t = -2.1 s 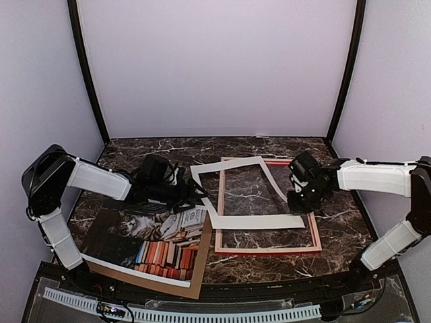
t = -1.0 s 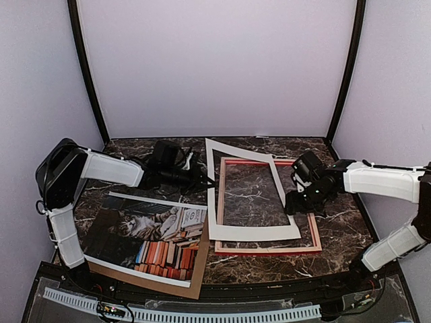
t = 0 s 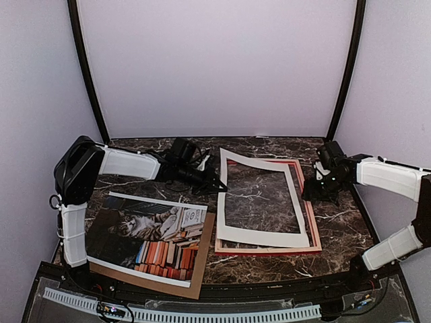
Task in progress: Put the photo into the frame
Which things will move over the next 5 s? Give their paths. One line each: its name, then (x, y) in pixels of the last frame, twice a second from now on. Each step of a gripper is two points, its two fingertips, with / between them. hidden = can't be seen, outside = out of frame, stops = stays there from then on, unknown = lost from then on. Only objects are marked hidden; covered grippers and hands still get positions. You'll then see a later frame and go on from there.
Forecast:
robot's left gripper: (226, 191)/(226, 190) (227, 192)/(228, 192) (227, 192)/(227, 192) (226, 193)/(226, 193) (225, 195)/(225, 195) (226, 195)/(227, 195) (229, 195)/(230, 194) (230, 196)/(230, 195) (230, 198)/(230, 198) (232, 198)/(233, 197) (228, 198)/(236, 194)
robot's right gripper: (303, 197)/(319, 198) (302, 202)/(316, 204) (302, 215)/(316, 218) (301, 221)/(315, 225) (304, 226)/(315, 229) (305, 226)/(315, 228) (306, 226)/(315, 228) (303, 222)/(317, 226) (301, 216)/(315, 220) stops

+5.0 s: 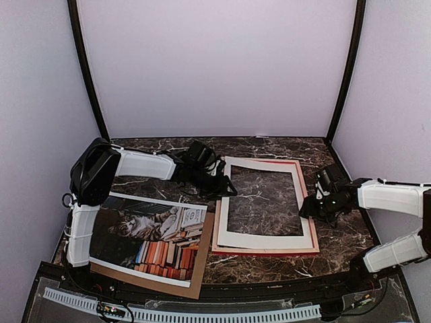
robot's left gripper: (228, 198)/(236, 194) (224, 199)/(237, 196) (219, 197)/(234, 195) (208, 193)/(225, 193) (162, 193)/(187, 195) (133, 219)/(157, 215) (126, 238)/(148, 233) (133, 230)/(152, 224) (136, 226)/(155, 220) stops
robot's right gripper: (300, 213)/(314, 217) (300, 212)/(314, 216) (300, 212)/(314, 216) (299, 204)/(314, 207) (260, 193)/(278, 191) (196, 205)/(211, 199) (188, 208)/(202, 202) (197, 206)/(211, 201) (199, 211)/(208, 208) (201, 212)/(206, 210) (197, 209)/(201, 209)

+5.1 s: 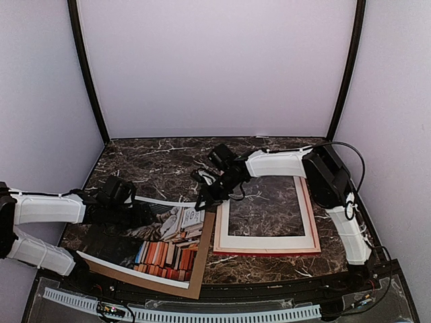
cat and books photo: (146, 233) (154, 228) (219, 163) (233, 163) (231, 177) (230, 190) (228, 192) (226, 193) (224, 194) (220, 192) (214, 186)
robot's left gripper: (137, 225)/(156, 219) (134, 226)/(154, 220) (132, 191)/(153, 183) (141, 190)/(162, 183) (152, 189)/(170, 181) (162, 194)/(179, 182) (176, 202)/(189, 190) (183, 200)/(191, 193) (187, 198)/(190, 195) (190, 195)/(190, 194) (189, 178)/(189, 178)
robot's right gripper: (197, 209)/(200, 209) (202, 202)/(203, 202) (254, 142)/(254, 142) (288, 118)/(289, 118) (230, 174)/(231, 173) (206, 212)/(207, 211) (199, 218)/(200, 218) (195, 220)/(196, 220) (194, 221)/(195, 220) (191, 230)/(207, 216) (252, 195)/(272, 189)

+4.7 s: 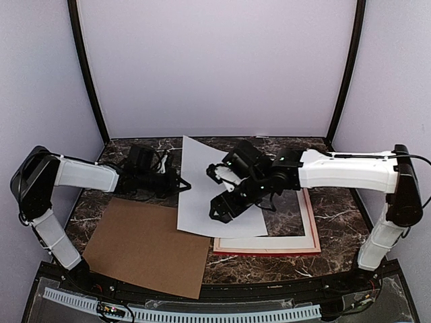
cat and books photo: (218, 191) (211, 183) (206, 178) (223, 169) (244, 169) (258, 165) (269, 174) (266, 190) (265, 195) (263, 199) (263, 200)
robot's left gripper: (190, 187)/(190, 187) (188, 171)/(188, 171) (188, 155)/(188, 155) (221, 137)/(221, 137) (236, 139)/(237, 139) (251, 132)/(251, 132) (271, 148)/(271, 148) (235, 189)/(235, 189) (233, 197)/(233, 197) stops
robot's right gripper: (212, 216)/(230, 204) (294, 191)/(314, 193) (302, 201)/(316, 203) (301, 202)/(308, 203) (299, 201)/(305, 203) (309, 188)/(321, 192) (317, 184)/(330, 189) (319, 184)/(332, 189) (317, 185)/(330, 191) stops

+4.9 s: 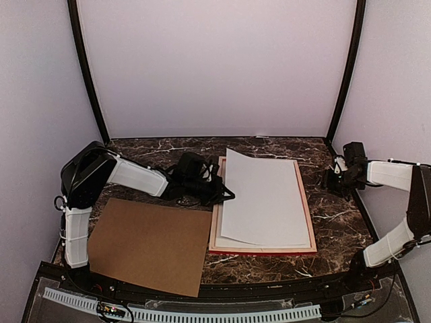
robot's left gripper: (234, 197)/(234, 197) (234, 199)/(234, 199) (234, 198)/(236, 197) (230, 198)/(241, 191) (226, 199)/(241, 192) (214, 193)/(234, 190) (176, 177)/(200, 176) (145, 213)/(169, 212) (126, 239)/(149, 232) (126, 250)/(148, 242) (138, 232)/(158, 226)
robot's right gripper: (315, 185)/(328, 190) (315, 185)/(327, 191) (310, 186)/(323, 191) (301, 188)/(316, 192) (299, 188)/(314, 192) (295, 188)/(311, 192) (264, 183)/(282, 182) (200, 199)/(218, 190) (186, 216)/(203, 207) (186, 216)/(201, 206) (191, 211)/(206, 203)

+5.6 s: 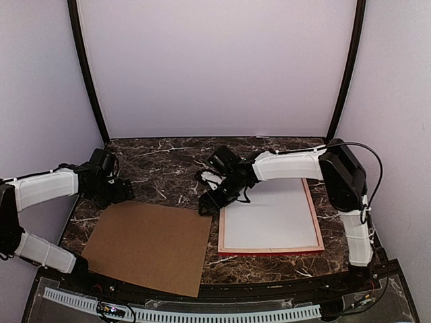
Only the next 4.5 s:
brown backing board: (150, 242) (150, 242) (150, 242) (148, 241) (145, 241) (141, 240) stops
robot's left gripper: (111, 203)/(134, 195) (96, 207)/(116, 196) (99, 210)/(118, 198) (102, 208)/(120, 196) (107, 202)/(122, 192) (132, 179)/(144, 171) (117, 173)/(135, 165) (94, 212)/(114, 201) (84, 210)/(103, 197) (90, 214)/(106, 202)
robot's right gripper: (201, 214)/(216, 205) (204, 235)/(217, 224) (201, 266)/(212, 251) (196, 270)/(207, 254) (194, 263)/(207, 251) (188, 240)/(202, 231) (193, 222)/(210, 217) (189, 209)/(205, 211) (185, 208)/(201, 213) (185, 205)/(199, 213)

